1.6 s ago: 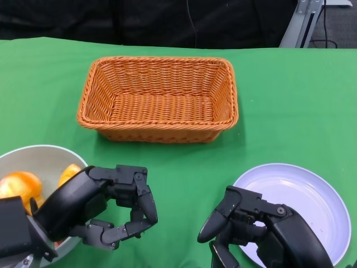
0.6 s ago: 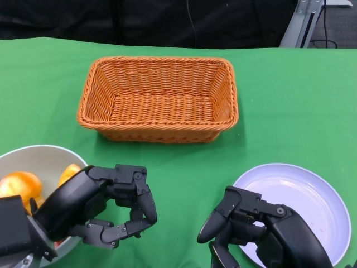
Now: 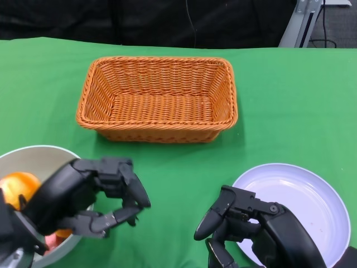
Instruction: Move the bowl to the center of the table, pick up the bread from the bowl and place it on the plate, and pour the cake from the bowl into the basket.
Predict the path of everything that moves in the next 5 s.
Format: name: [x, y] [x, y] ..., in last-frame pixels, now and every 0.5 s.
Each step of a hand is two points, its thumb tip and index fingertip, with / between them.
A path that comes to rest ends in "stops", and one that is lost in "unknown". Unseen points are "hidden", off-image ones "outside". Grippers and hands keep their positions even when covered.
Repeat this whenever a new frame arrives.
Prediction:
grey bowl: [22, 208] [22, 208] [22, 208] [22, 208] [22, 208] [22, 208] [22, 208] [25, 207] [38, 208] [45, 210] [51, 211]
golden croissant bread: [9, 198] [9, 198] [9, 198] [9, 198] [9, 198] [9, 198] [9, 198] [12, 197] [25, 199] [30, 201] [36, 203]
plump croissant bread: [69, 202] [69, 202] [69, 202] [69, 202] [69, 202] [69, 202] [70, 202] [72, 203] [85, 205] [92, 207] [98, 208]
chocolate cake with cherry: hidden hidden [16, 242] [16, 242] [16, 242] [16, 242] [16, 242] [17, 240] [29, 242] [36, 244] [42, 245]
pink cake with cherry: [49, 236] [49, 236] [49, 236] [49, 236] [49, 236] [49, 236] [49, 236] [49, 236] [62, 239] [69, 241] [75, 242]
purple cake with cherry: hidden hidden [7, 226] [7, 226] [7, 226] [7, 226] [8, 225] [9, 225] [21, 228] [27, 230] [33, 231]
yellow layered cake: hidden hidden [36, 207] [36, 207] [36, 207] [36, 207] [36, 207] [38, 207] [50, 209] [57, 211] [63, 212]
left robot hand: [140, 209]/[148, 207] outside outside outside outside outside outside [0, 134]/[0, 136] [8, 134]/[0, 139] [12, 134]/[1, 140] [15, 134]/[5, 141]
right robot hand: [208, 240]/[196, 238] [205, 241]/[194, 239] [203, 241]/[191, 239] [201, 240]/[189, 239] [200, 239]/[187, 238] [197, 239]/[185, 237] [196, 239]/[184, 238] [194, 239]/[182, 238] [192, 240]/[181, 238] stops

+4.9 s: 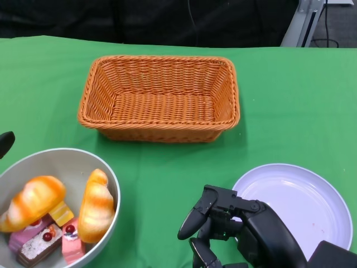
grey bowl: [49, 211] [61, 213] [74, 214] [80, 214] [84, 214] [88, 213] [93, 213] stops
golden croissant bread: [33, 203] [46, 203] [59, 204] [66, 202] [71, 201] [77, 198] [86, 195] [90, 194] stops
plump croissant bread: [96, 207] [108, 211] [119, 216] [124, 219] [126, 221] [128, 225] [127, 229] stops
chocolate cake with cherry: [40, 245] [51, 246] [61, 247] [66, 246] [68, 245] [70, 241] [74, 237] stops
pink cake with cherry: [73, 242] [83, 245] [93, 247] [96, 248] stops
purple cake with cherry: [31, 231] [42, 232] [54, 234] [59, 232] [62, 229] [67, 226] [74, 221] [76, 219] stops
yellow layered cake: [60, 212] [72, 214] [84, 216] [90, 216] [94, 215] [99, 215] [106, 214] stops
left robot hand: [13, 134]/[2, 141] [25, 132]/[17, 142] [37, 130]/[33, 143] [41, 125]/[40, 139] [43, 120]/[44, 135] [49, 113]/[52, 127] [59, 106]/[66, 115] [61, 107]/[61, 107] [59, 115]/[44, 101] [54, 134]/[41, 111] [54, 157]/[45, 141]
right robot hand: [191, 240]/[180, 238] [190, 240]/[178, 238] [189, 241]/[177, 239] [187, 241]/[175, 240] [186, 242]/[174, 241] [185, 243]/[172, 242] stops

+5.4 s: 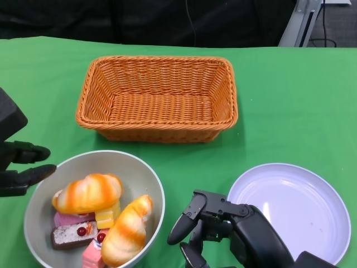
grey bowl: [95, 213] [95, 213] [97, 213] [102, 214] [110, 214] [119, 214] [124, 214] [133, 217] [142, 220] [150, 222] [150, 222]
golden croissant bread: [90, 194] [90, 194] [91, 194] [96, 195] [105, 194] [116, 194] [123, 194] [133, 197] [143, 199] [152, 201] [152, 201]
plump croissant bread: [127, 231] [127, 231] [128, 232] [132, 236] [138, 237] [145, 240] [150, 244] [158, 250] [164, 253] [169, 255] [169, 255]
chocolate cake with cherry: [75, 235] [75, 235] [76, 235] [81, 235] [88, 233] [96, 231] [101, 229] [109, 229] [118, 230] [125, 230] [125, 230]
pink cake with cherry: [98, 250] [98, 250] [98, 251] [102, 252] [108, 252] [114, 252] [118, 252] [126, 254] [132, 256] [137, 257] [137, 257]
purple cake with cherry: [76, 219] [76, 219] [77, 219] [82, 218] [91, 216] [100, 213] [107, 212] [115, 213] [125, 213] [133, 214] [133, 214]
yellow layered cake: [109, 214] [109, 214] [110, 214] [115, 216] [122, 216] [131, 217] [137, 218] [146, 221] [154, 225] [161, 227] [161, 227]
left robot hand: [56, 167]/[50, 152] [62, 176]/[59, 164] [62, 174]/[61, 164] [67, 166]/[67, 162] [74, 159]/[71, 157] [84, 154]/[81, 152] [91, 150]/[89, 148] [100, 150]/[98, 148] [111, 148]/[107, 146] [120, 143]/[119, 141] [115, 136]/[114, 122]
right robot hand: [181, 244]/[169, 243] [181, 245]/[169, 244] [181, 245]/[169, 244] [181, 245]/[169, 244] [180, 245]/[168, 244] [179, 243]/[167, 242] [178, 239]/[166, 238] [178, 238]/[166, 237] [176, 241]/[164, 240] [174, 243]/[161, 242] [174, 243]/[162, 242]

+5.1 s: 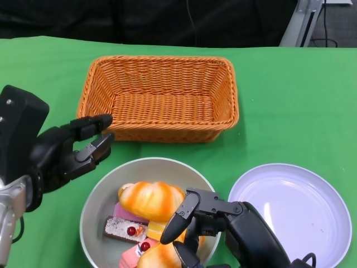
left robot hand: [113, 135]/[112, 118] [110, 131]/[109, 101] [113, 133]/[109, 103] [105, 133]/[109, 111] [98, 132]/[109, 118] [102, 128]/[107, 119] [103, 124]/[107, 116] [104, 121]/[107, 114] stops
right robot hand: [174, 243]/[162, 242] [172, 243]/[159, 227] [191, 242]/[181, 195] [188, 232]/[182, 178] [185, 221]/[182, 161] [176, 219]/[172, 161] [161, 233]/[155, 178] [148, 234]/[141, 181] [146, 227]/[138, 172] [148, 226]/[140, 171] [149, 229]/[143, 180]

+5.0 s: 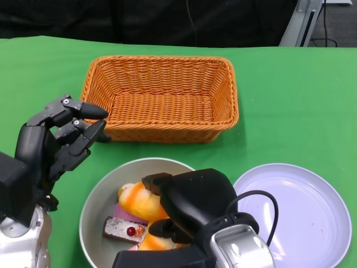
grey bowl: [150, 222] [150, 222] [150, 222] [150, 222] [150, 222] [150, 222] [150, 222] [151, 221] [152, 220] [153, 219] [155, 214]
golden croissant bread: [152, 202] [152, 201] [152, 201] [151, 202] [149, 201] [148, 201] [147, 201] [148, 200] [150, 198] [151, 196] [153, 189]
plump croissant bread: [166, 251] [164, 250] [164, 248] [163, 248] [162, 247] [162, 247] [161, 247] [160, 246] [160, 244] [160, 243] [162, 237]
left robot hand: [105, 121]/[108, 114] [107, 123]/[110, 117] [108, 123]/[111, 117] [109, 123]/[112, 118] [109, 123]/[113, 118] [110, 124]/[114, 118] [112, 124]/[116, 118] [112, 123]/[116, 116] [112, 122]/[117, 113] stops
right robot hand: [149, 229]/[143, 180] [146, 224]/[141, 176] [145, 224]/[141, 179] [143, 223]/[138, 180] [141, 222]/[136, 180] [139, 222]/[134, 180] [138, 220]/[132, 180] [139, 218]/[133, 179] [140, 216]/[134, 179] [142, 213]/[136, 177] [146, 207]/[139, 171]

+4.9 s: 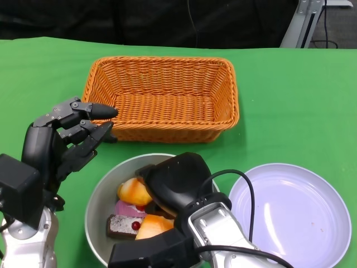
grey bowl: [155, 216] [157, 208] [161, 199] [163, 195] [158, 202] stops
golden croissant bread: [152, 191] [156, 179] [165, 167] [166, 164] [161, 174] [184, 174] [209, 177] [247, 186] [284, 195] [287, 201] [281, 205]
plump croissant bread: [161, 239] [165, 228] [170, 215] [174, 209] [172, 224] stops
chocolate cake with cherry: [129, 227] [131, 217] [135, 204] [136, 202] [134, 212] stops
pink cake with cherry: hidden [144, 244] [149, 229] hidden [146, 238] stops
purple cake with cherry: [136, 210] [139, 200] [143, 188] [144, 186] [141, 194] stops
left robot hand: [112, 122]/[118, 113] [112, 122]/[117, 112] [112, 122]/[117, 112] [111, 122]/[116, 112] [112, 124]/[117, 113] [112, 125]/[117, 115] [112, 127]/[117, 116] [109, 127]/[114, 117] stops
right robot hand: [145, 209]/[138, 173] [151, 198]/[145, 163] [160, 185]/[155, 151] [167, 176]/[162, 145] [165, 192]/[157, 156] [194, 192]/[183, 156] [225, 195]/[211, 158] [262, 210]/[249, 174] [299, 224]/[287, 190] [301, 228]/[287, 194] [294, 229]/[279, 195]

